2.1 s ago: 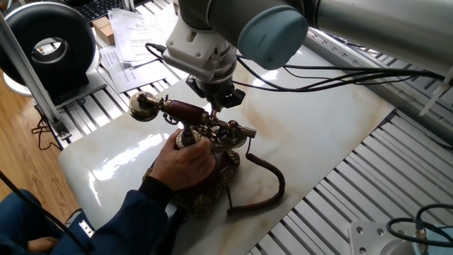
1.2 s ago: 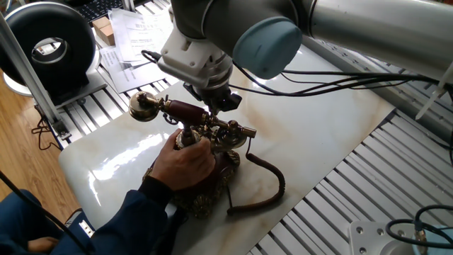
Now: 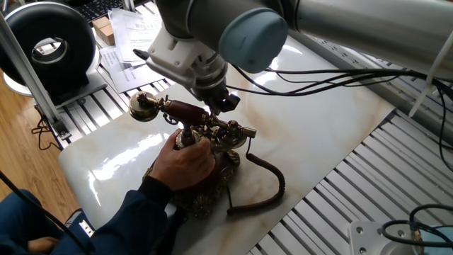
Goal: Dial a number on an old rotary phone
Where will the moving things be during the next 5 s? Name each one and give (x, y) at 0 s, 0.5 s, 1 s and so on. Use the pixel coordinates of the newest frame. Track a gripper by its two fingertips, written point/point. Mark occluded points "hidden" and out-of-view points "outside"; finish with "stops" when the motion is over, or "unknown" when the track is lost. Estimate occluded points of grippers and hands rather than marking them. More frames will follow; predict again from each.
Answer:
thin wooden stick: (214, 112) (214, 111) (215, 111) (215, 111) (215, 111) (214, 109) (211, 106) (211, 102) (210, 97) (207, 97) (204, 98)
gripper: (217, 112)/(217, 112) (218, 112)/(217, 112) (219, 113)/(218, 113) (219, 114)/(219, 114) (219, 114)/(219, 114) (216, 112)/(216, 111) (213, 107)/(212, 107) (212, 104)/(211, 104) (212, 100)/(212, 100) (209, 94)/(209, 94) (204, 95)/(203, 95)

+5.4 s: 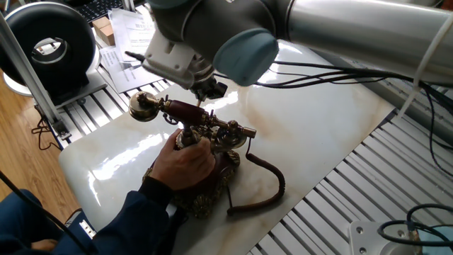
thin wooden stick: (201, 98) (206, 100) (210, 101) (211, 105) (212, 108) (212, 110) stops
gripper: (203, 98)/(203, 98) (209, 97)/(209, 97) (213, 99)/(212, 99) (214, 105)/(213, 105) (214, 108)/(214, 107) stops

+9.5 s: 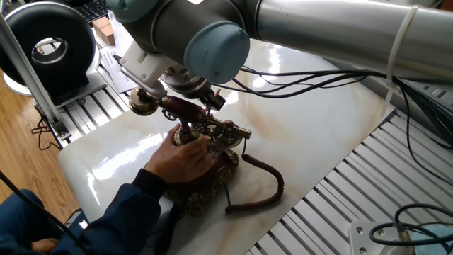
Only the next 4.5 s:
thin wooden stick: (210, 103) (209, 103) (209, 103) (210, 104) (211, 106) (211, 103) (212, 99) (212, 96) (218, 94) (224, 92)
gripper: (210, 109)/(209, 109) (208, 109)/(208, 109) (208, 109)/(208, 109) (208, 110)/(208, 109) (208, 110)/(208, 110) (210, 112)/(209, 111) (211, 106)/(210, 106) (214, 95)/(213, 95) (218, 90)/(218, 90) (225, 97)/(219, 89)

